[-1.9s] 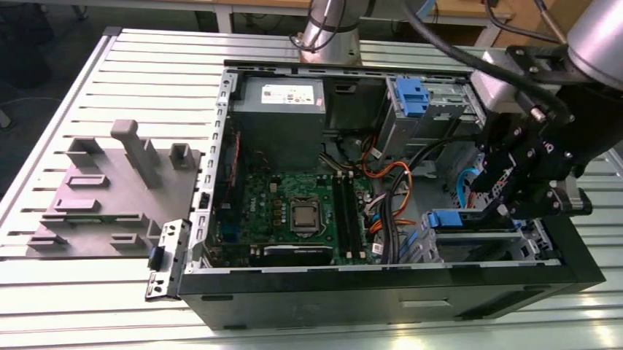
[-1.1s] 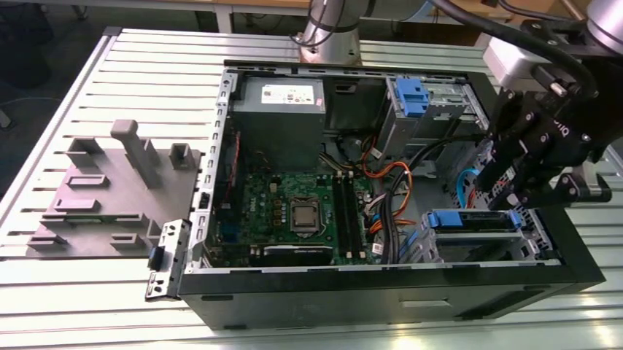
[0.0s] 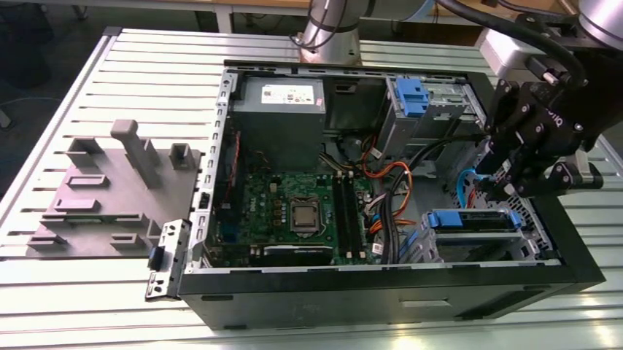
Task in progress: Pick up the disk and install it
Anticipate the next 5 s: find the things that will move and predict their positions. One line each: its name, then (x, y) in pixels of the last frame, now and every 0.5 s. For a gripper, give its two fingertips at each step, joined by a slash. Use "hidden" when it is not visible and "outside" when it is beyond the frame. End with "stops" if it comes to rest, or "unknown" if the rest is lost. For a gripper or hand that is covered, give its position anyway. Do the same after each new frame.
black robot gripper: (477, 172)/(491, 196) (476, 175)/(490, 198) (476, 177)/(490, 200) (475, 180)/(490, 202) (475, 182)/(487, 200) (476, 185)/(483, 195) (477, 187)/(481, 193) (478, 188)/(481, 193) (479, 190)/(482, 194) stops

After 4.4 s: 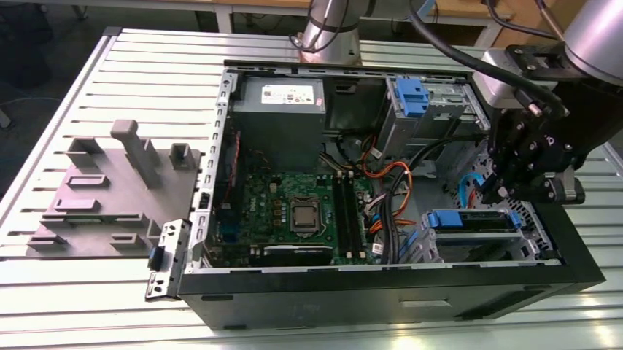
black robot gripper: (479, 191)/(482, 195) (478, 193)/(481, 198) (476, 196)/(479, 201) (475, 198)/(478, 204) (474, 199)/(477, 205) (474, 201)/(476, 206) stops

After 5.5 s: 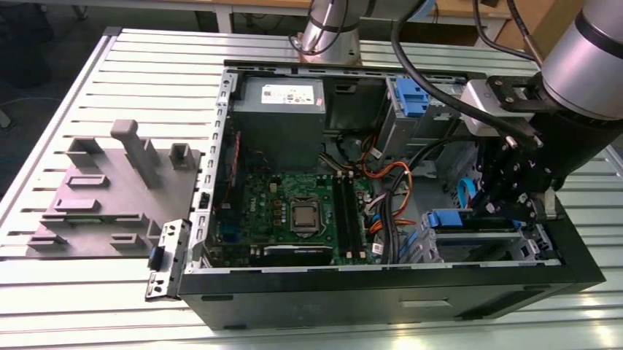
black robot gripper: (470, 205)/(473, 211) (470, 205)/(473, 211) (470, 205)/(473, 211) (470, 205)/(473, 212) (469, 204)/(473, 213) (475, 196)/(481, 207) (480, 192)/(486, 204) (483, 191)/(489, 203) stops

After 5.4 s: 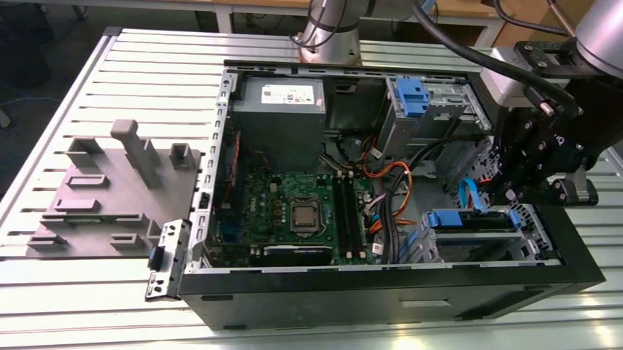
black robot gripper: (488, 187)/(494, 199) (488, 184)/(494, 197) (489, 182)/(494, 194) (490, 179)/(496, 192) (492, 177)/(498, 190) (493, 176)/(498, 188) (495, 176)/(500, 186) (497, 175)/(502, 184) stops

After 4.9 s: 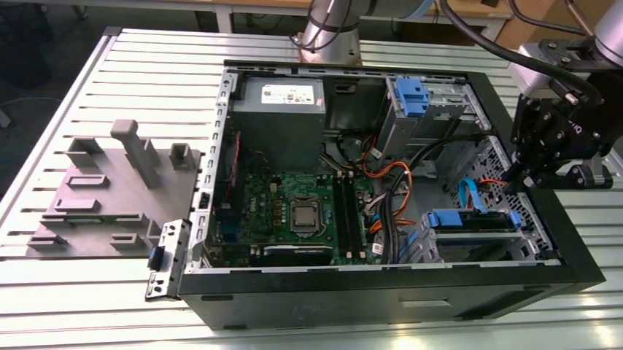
black robot gripper: (502, 176)/(507, 185) (502, 177)/(507, 186) (499, 178)/(504, 187) (495, 180)/(499, 189) (491, 181)/(495, 190) (491, 181)/(495, 190) (492, 183)/(494, 189) (492, 183)/(494, 189) (492, 185)/(494, 191) (493, 190)/(496, 196) (495, 196)/(498, 202)

